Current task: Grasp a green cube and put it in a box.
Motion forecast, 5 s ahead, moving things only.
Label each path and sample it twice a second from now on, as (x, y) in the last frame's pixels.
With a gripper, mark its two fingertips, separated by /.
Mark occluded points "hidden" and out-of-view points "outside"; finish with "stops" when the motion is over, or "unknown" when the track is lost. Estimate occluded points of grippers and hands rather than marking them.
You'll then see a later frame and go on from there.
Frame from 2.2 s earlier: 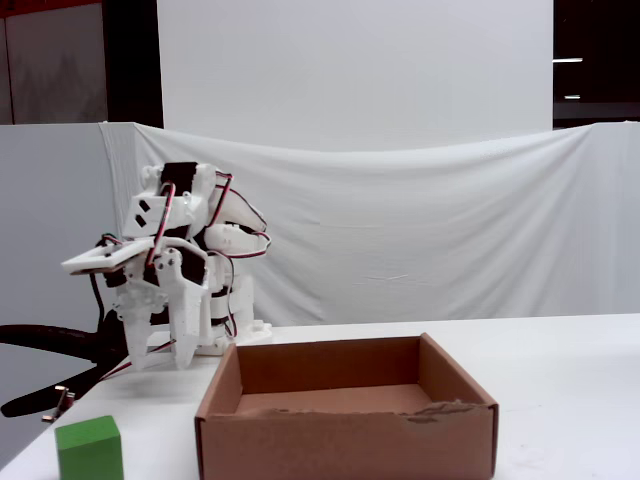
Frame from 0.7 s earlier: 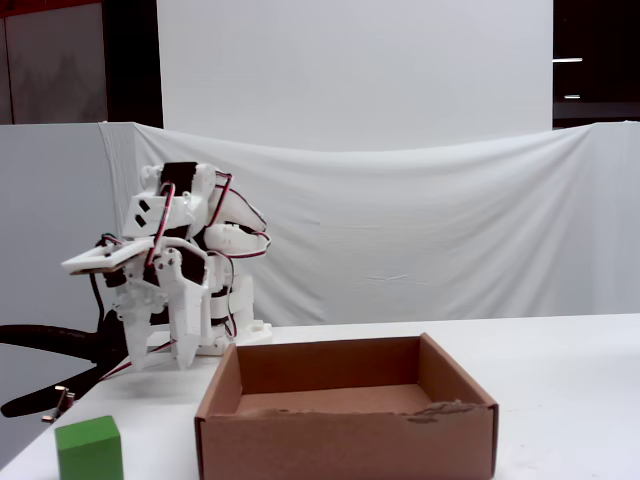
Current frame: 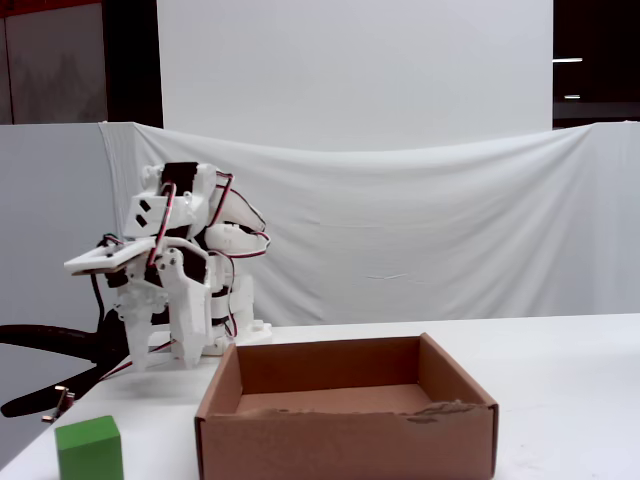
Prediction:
green cube: (90, 454) (90, 454) (90, 454) (90, 454) (90, 454) (90, 454) (94, 452) (99, 449) stops
white robot gripper: (141, 370)/(191, 368) (110, 366)/(166, 366) (79, 362)/(142, 363) (62, 401)/(144, 397) (37, 429)/(132, 422) (37, 447)/(134, 437) (51, 457)/(141, 444) (60, 459)/(140, 447) (67, 432)/(142, 423) (70, 361)/(148, 361) (56, 389)/(155, 379)

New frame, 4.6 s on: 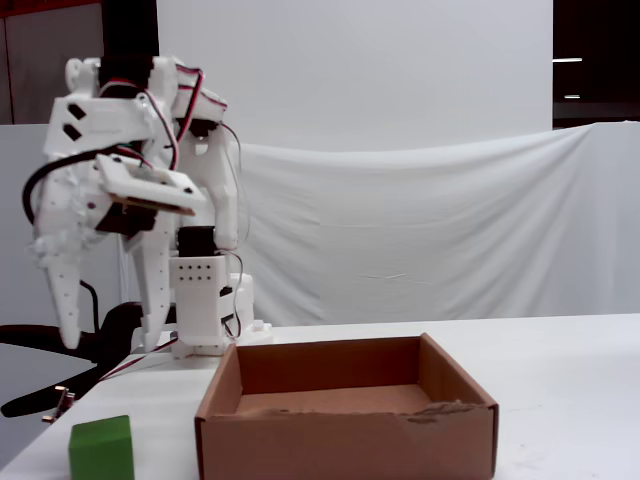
green cube: (101, 453) (101, 453) (101, 453) (101, 453) (97, 455) (129, 419) (188, 358) (241, 330) (275, 351) (295, 379) (300, 393)
white robot gripper: (71, 347)/(149, 349) (52, 399)/(156, 387) (48, 441)/(155, 420) (52, 469)/(153, 445) (55, 477)/(139, 458) (95, 437)/(165, 421) (161, 370)/(221, 355) (223, 341)/(267, 324) (261, 364)/(297, 345) (282, 395)/(315, 371) (288, 408)/(323, 384)

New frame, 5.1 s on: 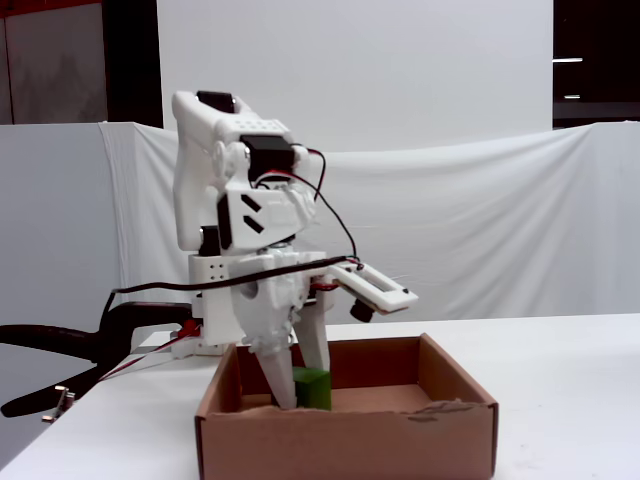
white robot gripper: (289, 410)/(324, 386) (228, 361)/(284, 350) (171, 347)/(229, 343) (139, 355)/(190, 354) (139, 361)/(188, 360) (139, 368)/(187, 367) stops

